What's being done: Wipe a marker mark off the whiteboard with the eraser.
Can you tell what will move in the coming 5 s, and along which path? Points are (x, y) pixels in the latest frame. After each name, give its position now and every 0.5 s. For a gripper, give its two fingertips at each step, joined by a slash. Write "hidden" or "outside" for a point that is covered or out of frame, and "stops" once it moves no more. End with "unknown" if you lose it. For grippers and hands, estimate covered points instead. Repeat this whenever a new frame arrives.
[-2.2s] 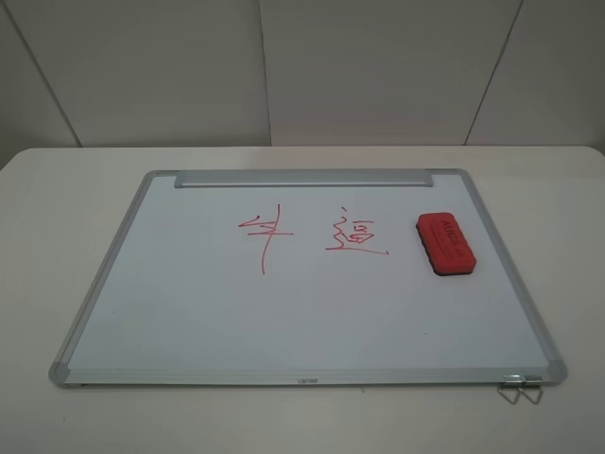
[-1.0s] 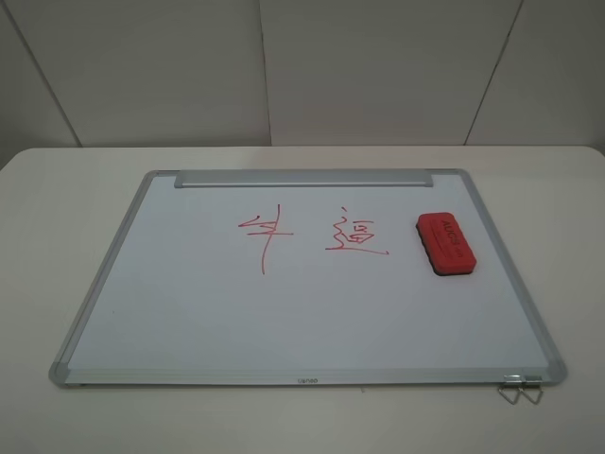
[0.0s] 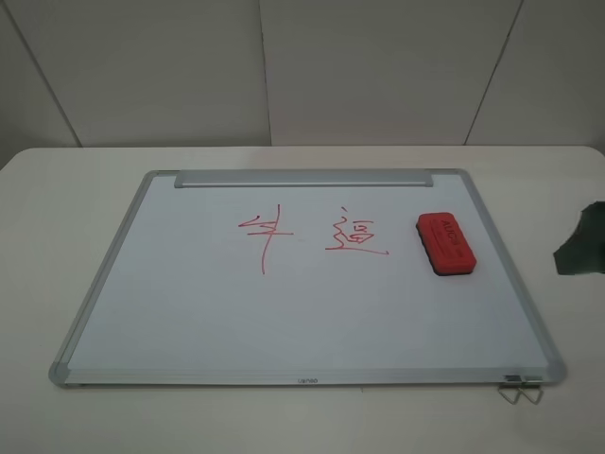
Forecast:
red whiteboard eraser: (446, 244) (446, 244) (446, 244) (446, 244) (446, 244) (446, 244) (446, 244) (444, 241) (411, 224) (326, 232) (278, 251)
black robot gripper: outside (449, 217)/(523, 214) (405, 226)/(471, 221) (416, 242)/(480, 233) (419, 240)/(481, 231) (415, 245)/(477, 236) (417, 249)/(471, 241) (423, 246)/(465, 238) (392, 229)/(432, 217) (307, 239)/(345, 220) (259, 261)/(294, 238)

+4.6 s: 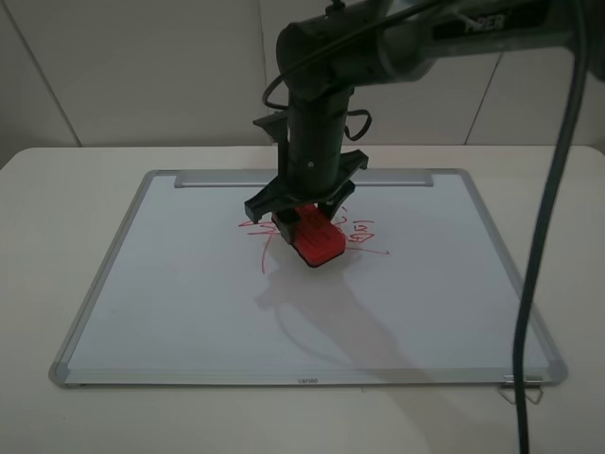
red whiteboard eraser: (309, 235) (271, 255) (266, 258) (267, 249) (283, 217) (289, 212) (248, 235) (232, 246) (286, 246) (362, 244) (447, 261)
black robot gripper: (290, 243)/(327, 222) (252, 265)/(287, 241) (248, 269)/(283, 245) (250, 260)/(285, 238) (264, 225)/(299, 207) (270, 220)/(305, 202) (230, 246)/(264, 224) (214, 259)/(248, 234) (266, 257)/(304, 237) (340, 253)/(383, 238) (421, 266)/(469, 258)

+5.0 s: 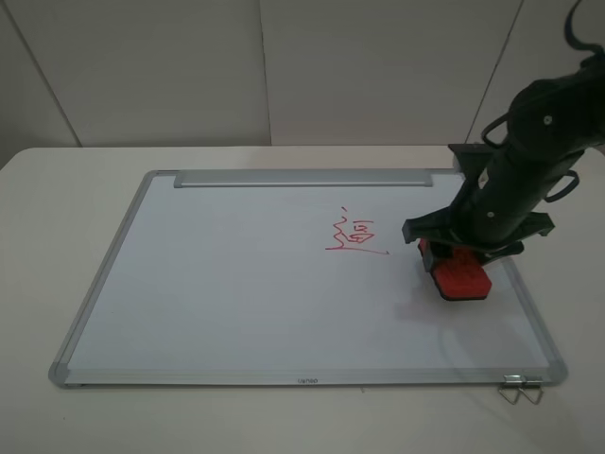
red whiteboard eraser: (455, 266) (484, 294) (493, 311) stops
black robot gripper: (428, 270)/(477, 263) (456, 298)/(508, 291) (465, 315)/(518, 308) (455, 305)/(523, 297) outside outside outside outside outside outside outside

